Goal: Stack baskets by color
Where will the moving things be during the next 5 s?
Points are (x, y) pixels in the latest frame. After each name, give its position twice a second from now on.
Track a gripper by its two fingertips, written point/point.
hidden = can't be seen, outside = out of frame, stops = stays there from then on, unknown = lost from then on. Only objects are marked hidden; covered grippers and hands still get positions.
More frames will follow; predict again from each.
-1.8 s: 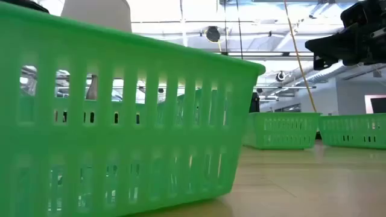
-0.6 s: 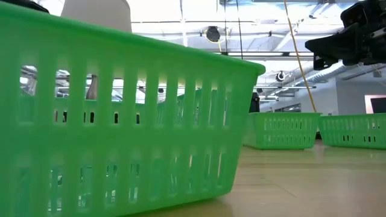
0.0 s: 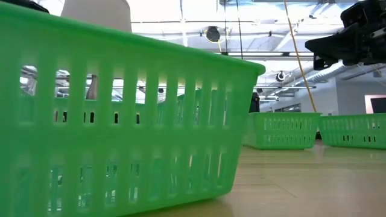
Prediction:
robot's left gripper: (90, 32)/(88, 31) (90, 32)/(88, 31) (90, 32)/(88, 31) (90, 32)/(88, 31) (90, 32)/(88, 31) (91, 29)/(88, 28) (89, 10)/(89, 10) outside outside outside outside
robot's right gripper: (307, 46)/(307, 46) (307, 46)/(307, 46) (307, 46)/(307, 46) (307, 46)/(307, 46) (307, 46)/(307, 46) (307, 46)/(307, 46) (307, 46)/(307, 46) (307, 46)/(307, 46) (304, 42)/(304, 42) outside outside

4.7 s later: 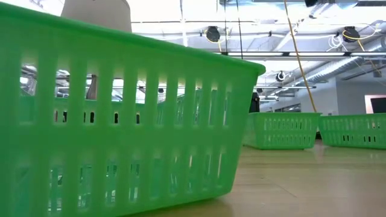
robot's left gripper: outside outside outside (132, 6)/(131, 4) (140, 24)/(140, 23) (139, 67)/(138, 67) (129, 92)/(123, 95) (128, 105)/(121, 108) (134, 105)/(126, 108) (131, 114)/(124, 116) (133, 116)/(130, 117)
robot's right gripper: outside outside outside (243, 11)/(243, 11) (243, 22)/(243, 22) (251, 37)/(251, 37) (260, 50)/(260, 50) (265, 55)/(265, 55) stops

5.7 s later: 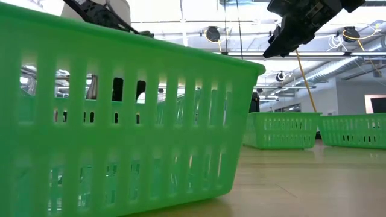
robot's left gripper: (135, 110)/(134, 111) (136, 73)/(135, 74) (125, 35)/(125, 35) (116, 14)/(116, 14) (120, 14)/(120, 14) (126, 14)/(126, 15) (109, 21)/(109, 21) (106, 27)/(106, 27) (104, 45)/(103, 46) (109, 54)/(107, 55) (131, 53)/(129, 54)
robot's right gripper: (264, 54)/(264, 54) (264, 54)/(264, 54) (264, 55)/(264, 55) (256, 45)/(256, 45) (254, 42)/(254, 42) (257, 46)/(257, 46) (258, 47)/(258, 47) (259, 49)/(259, 49) stops

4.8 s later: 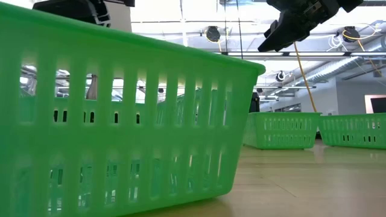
green plastic basket: (359, 131) (359, 131) (359, 131) (359, 131) (359, 131) (360, 130) (368, 123) (358, 99) (321, 76) (283, 52) (280, 73)
robot's left gripper: (112, 55)/(110, 56) (147, 37)/(146, 37) (142, 16)/(141, 16) (147, 14)/(147, 13) (154, 13)/(153, 11) stops
robot's right gripper: (259, 49)/(259, 49) (276, 45)/(276, 45) (372, 55)/(366, 59) outside outside outside outside (381, 67)/(380, 67) (327, 33)/(326, 33) (279, 36)/(279, 36) (267, 61)/(267, 61)

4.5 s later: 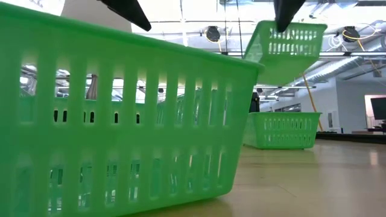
green plastic basket: (283, 52) (280, 73) (276, 94) (278, 110) (282, 120) (282, 125) stops
robot's left gripper: (155, 15)/(154, 13) (154, 15)/(154, 13) (154, 15)/(154, 13) (154, 15)/(154, 13) (154, 15)/(154, 13) (154, 15)/(154, 12) (156, 18)/(155, 16) (157, 19)/(155, 19) (159, 25)/(158, 25) stops
robot's right gripper: (279, 36)/(279, 36) (267, 61)/(267, 61) (269, 79)/(269, 79) (272, 92)/(272, 92) (280, 104)/(277, 102) (277, 77)/(272, 75) (240, 48)/(240, 46) (224, 63)/(225, 63) (223, 84)/(223, 84) (228, 108)/(227, 108) (230, 116)/(229, 115)

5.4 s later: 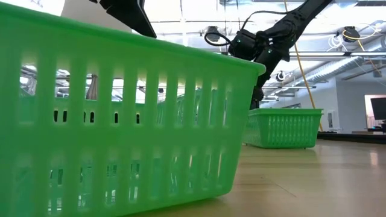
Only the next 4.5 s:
clear plastic basket: hidden (242, 98) (238, 74) (232, 64) (230, 65) (225, 66) (221, 67) (207, 37) (202, 23) (200, 49)
robot's left gripper: (159, 25)/(158, 24) (173, 15)/(172, 14) outside (227, 2)/(229, 7) (220, 25)/(217, 29) (212, 33)/(211, 33) (207, 32)/(207, 32) (193, 1)/(193, 1) outside (188, 11)/(188, 11)
robot's right gripper: (230, 117)/(230, 117) (233, 79)/(233, 79) (249, 55)/(249, 55) (254, 52)/(254, 52) (259, 53)/(258, 53) (260, 53)/(260, 52) (259, 24)/(248, 21) outside outside outside

